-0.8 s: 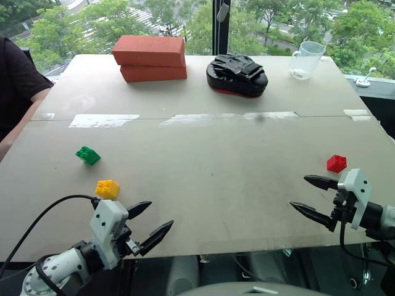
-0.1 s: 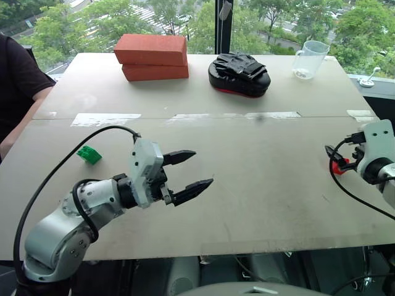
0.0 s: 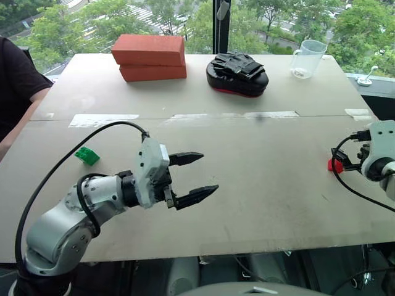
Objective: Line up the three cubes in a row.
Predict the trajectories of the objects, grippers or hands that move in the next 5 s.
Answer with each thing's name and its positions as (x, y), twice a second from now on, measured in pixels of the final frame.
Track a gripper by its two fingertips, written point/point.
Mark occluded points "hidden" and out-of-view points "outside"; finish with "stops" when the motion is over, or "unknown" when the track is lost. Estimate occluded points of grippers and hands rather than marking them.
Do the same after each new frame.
red toy cube: (336, 163) (335, 163) (313, 154) (270, 147) (255, 150) stops
green toy cube: (87, 156) (87, 156) (87, 156) (87, 156) (87, 156) (87, 156) (87, 156) (87, 156) (87, 156) (105, 154) (153, 151)
left gripper: (204, 155)/(219, 186) (212, 160)/(224, 193) (209, 165)/(222, 197) (198, 172)/(213, 202) (193, 175)/(208, 205) (193, 174)/(207, 204) (176, 169)/(192, 196) (135, 158)/(154, 178) (94, 147)/(116, 160) (104, 145)/(121, 154) (157, 146)/(168, 156)
right gripper: (351, 152)/(331, 149) (340, 154)/(329, 157) (314, 148)/(307, 153) (270, 140)/(267, 152) (253, 140)/(255, 155) (252, 141)/(256, 160) (248, 141)/(254, 168) (246, 142)/(247, 174) (243, 143)/(241, 180) (250, 146)/(246, 184) (266, 150)/(260, 185)

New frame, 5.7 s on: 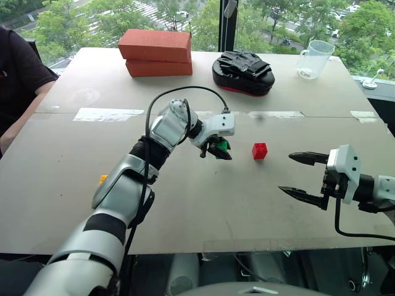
yellow toy cube: (110, 184) (110, 184) (110, 184) (110, 184) (110, 184) (110, 184) (114, 186) (109, 185) (145, 156) (172, 145) (178, 149)
left gripper: (230, 148)/(232, 158) (232, 149)/(234, 160) (230, 148)/(232, 159) (231, 145)/(233, 163) (196, 141)/(206, 158) (109, 158)/(135, 162) (112, 183)/(131, 178) (106, 180)/(122, 180) (147, 149)/(157, 160) (178, 140)/(180, 154) (185, 145)/(185, 157)
right gripper: (288, 155)/(278, 187) (289, 156)/(277, 187) (289, 156)/(278, 187) (289, 156)/(278, 187) (281, 157)/(271, 189) (264, 159)/(259, 193) (257, 161)/(254, 196) (257, 163)/(256, 199) (262, 163)/(257, 198) (267, 166)/(259, 202) (274, 168)/(264, 203)

